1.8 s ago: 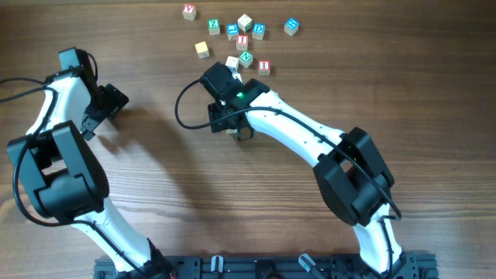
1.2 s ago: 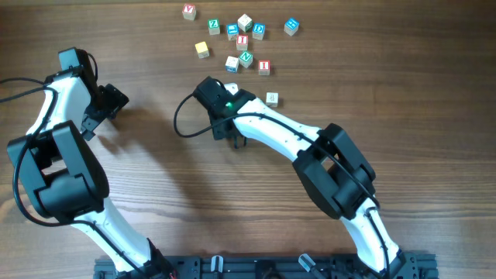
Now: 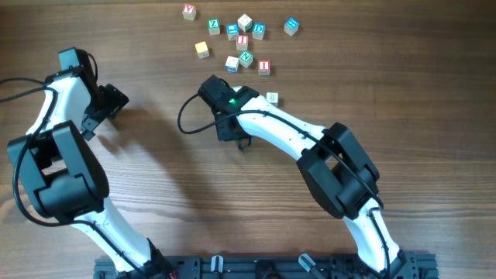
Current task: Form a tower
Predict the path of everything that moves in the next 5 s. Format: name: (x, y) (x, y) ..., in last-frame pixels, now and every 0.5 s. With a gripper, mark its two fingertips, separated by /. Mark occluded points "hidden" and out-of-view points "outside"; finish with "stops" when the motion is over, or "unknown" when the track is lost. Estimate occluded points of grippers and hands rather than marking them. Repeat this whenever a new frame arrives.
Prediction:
robot's right gripper: (232, 132)/(241, 131) (223, 134)/(246, 130) (235, 84)/(266, 84) (262, 95)/(285, 95) (266, 94)/(278, 94) (265, 96)/(282, 95) (266, 88)/(276, 88) (233, 117)/(245, 115) (227, 126)/(238, 124) stops

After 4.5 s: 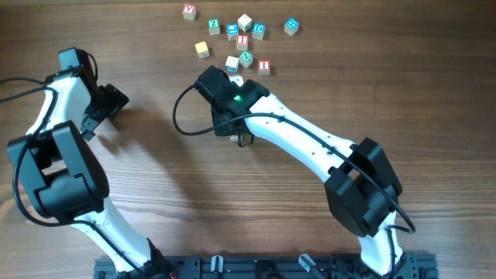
robot's right gripper: (228, 124)/(239, 122) (228, 125)/(240, 123) (227, 126)/(242, 123) (222, 130)/(249, 125) (226, 133)/(249, 128) (228, 134)/(246, 131) (231, 134)/(243, 131) (210, 78)/(244, 74) (258, 55)/(263, 54) (255, 65)/(272, 62) (255, 66)/(271, 63)

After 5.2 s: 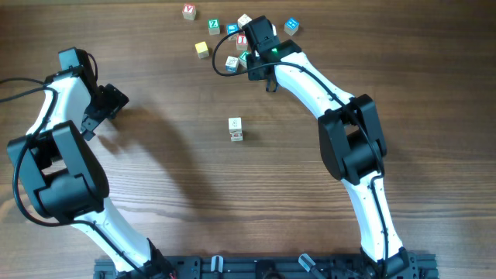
robot's right gripper: (259, 67)/(269, 65) (263, 107)/(275, 105) (264, 105)/(277, 103) (264, 106)/(280, 103) (267, 106)/(281, 105) (272, 108)/(283, 107) (245, 94)/(256, 93) (224, 118)/(235, 117) (231, 121)/(242, 119) stops

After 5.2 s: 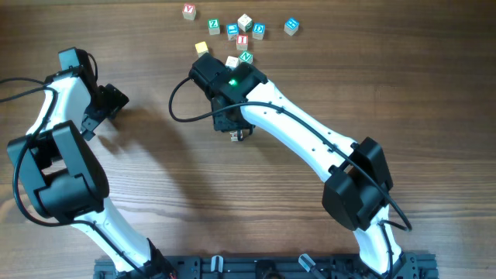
robot's right gripper: (232, 122)/(242, 121) (229, 123)/(240, 121) (228, 123)/(241, 121) (230, 123)/(241, 122) (217, 118)/(245, 115) (250, 63)/(286, 67) (248, 61)/(285, 64) (248, 61)/(285, 64) (246, 22)/(248, 22) (241, 52)/(243, 52) (259, 67)/(263, 67)

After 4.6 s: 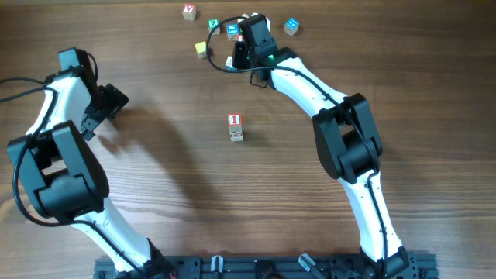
green letter N block: hidden hidden hidden hidden (271, 80) (271, 80) hidden hidden hidden hidden (234, 116)
robot's right gripper: (241, 53)/(244, 53) (259, 64)/(266, 64) (256, 74)/(275, 76) (263, 66)/(273, 67) (266, 76)/(279, 76) (270, 64)/(279, 63) (235, 92)/(245, 91) (227, 114)/(238, 112) (228, 113)/(239, 111) (226, 114)/(241, 112) (210, 98)/(241, 94)

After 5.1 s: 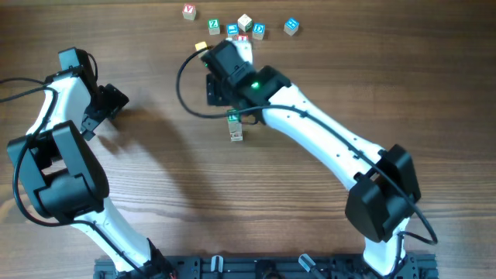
robot's left gripper: (94, 133)/(120, 108) (94, 133)/(120, 108) (94, 133)/(120, 108) (94, 133)/(120, 108) (58, 102)/(86, 70) (3, 120)/(38, 77) (1, 91)/(34, 55) (76, 145)/(109, 126) (84, 152)/(116, 135) (104, 161)/(133, 142) (104, 161)/(134, 142)
robot's right gripper: (216, 86)/(248, 85) (307, 51)/(343, 60) stops

